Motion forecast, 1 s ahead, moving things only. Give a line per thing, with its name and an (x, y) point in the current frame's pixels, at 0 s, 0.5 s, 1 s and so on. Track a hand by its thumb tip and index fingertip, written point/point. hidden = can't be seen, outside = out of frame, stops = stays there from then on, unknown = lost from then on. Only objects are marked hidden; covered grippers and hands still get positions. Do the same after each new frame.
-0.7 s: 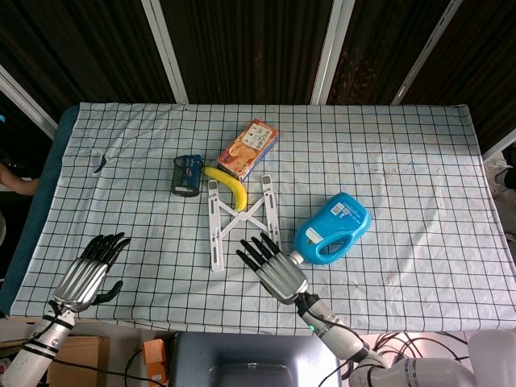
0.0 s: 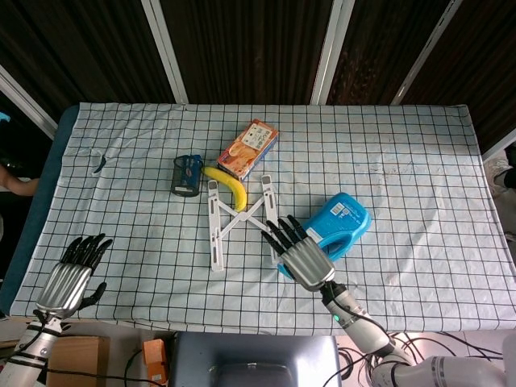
left robot hand: (104, 283)/(111, 240) (57, 317)/(54, 274) (58, 322)/(54, 278)
right robot hand: (285, 266)/(262, 232) (346, 250)/(331, 220) (356, 246)/(342, 216)

